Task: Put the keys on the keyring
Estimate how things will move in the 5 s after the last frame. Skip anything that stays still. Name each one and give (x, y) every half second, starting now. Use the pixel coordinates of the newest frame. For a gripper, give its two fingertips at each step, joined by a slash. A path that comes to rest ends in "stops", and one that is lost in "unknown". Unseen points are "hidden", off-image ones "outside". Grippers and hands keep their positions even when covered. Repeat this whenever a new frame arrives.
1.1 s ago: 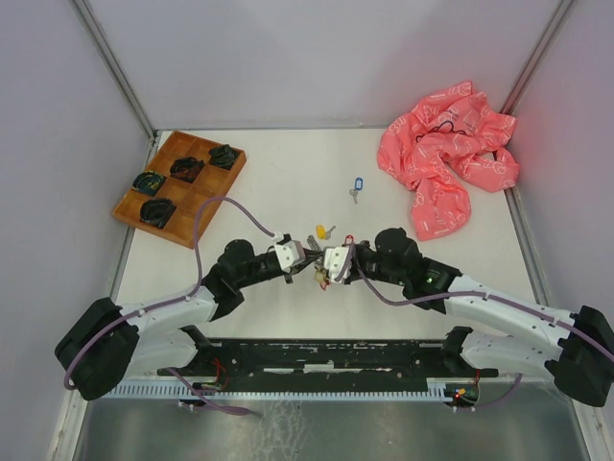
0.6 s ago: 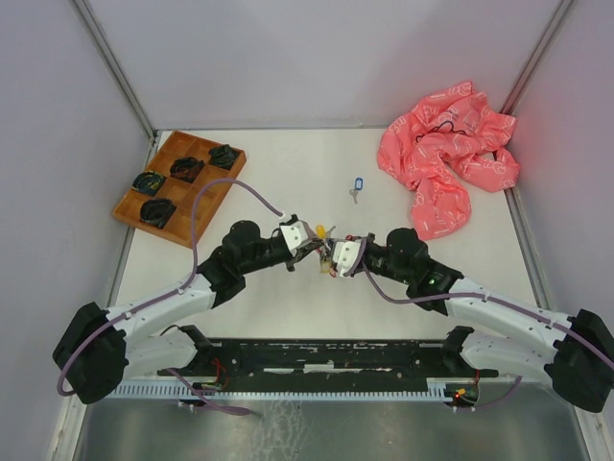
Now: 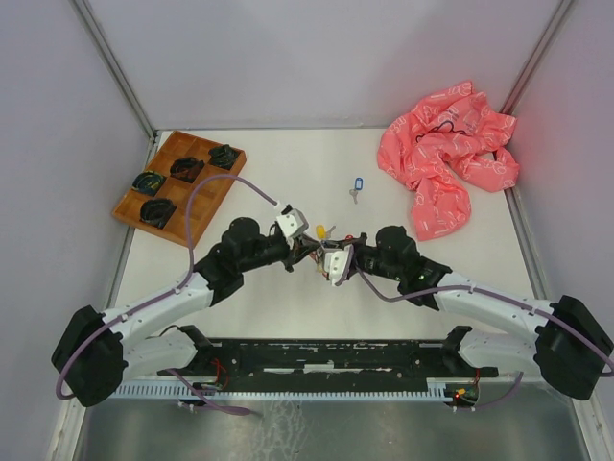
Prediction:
robot's right gripper: (326, 242)/(326, 242) (318, 243)/(318, 243) (321, 245)/(321, 245) (323, 247)/(323, 247) (326, 249)/(326, 249) (327, 248)/(327, 248) (325, 241)/(325, 241) (323, 245)/(323, 245) (317, 250)/(317, 250) (319, 247)/(319, 247) (322, 271)/(323, 251)

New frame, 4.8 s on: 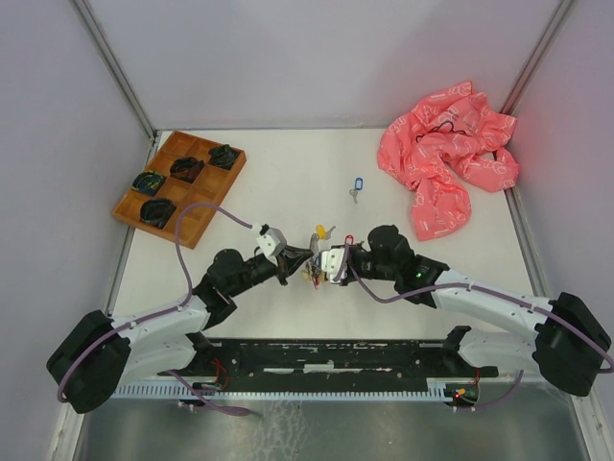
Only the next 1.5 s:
keyring with tagged keys: (314, 262) (306, 260) (299, 257) (301, 257)
robot's left gripper: (312, 251)/(312, 251) (303, 255)/(303, 255) (285, 254)/(288, 255) (241, 236)/(264, 234)
robot's right gripper: (321, 266)/(321, 253) (331, 265)/(352, 237) (359, 243)/(391, 229) (386, 234)/(423, 225)

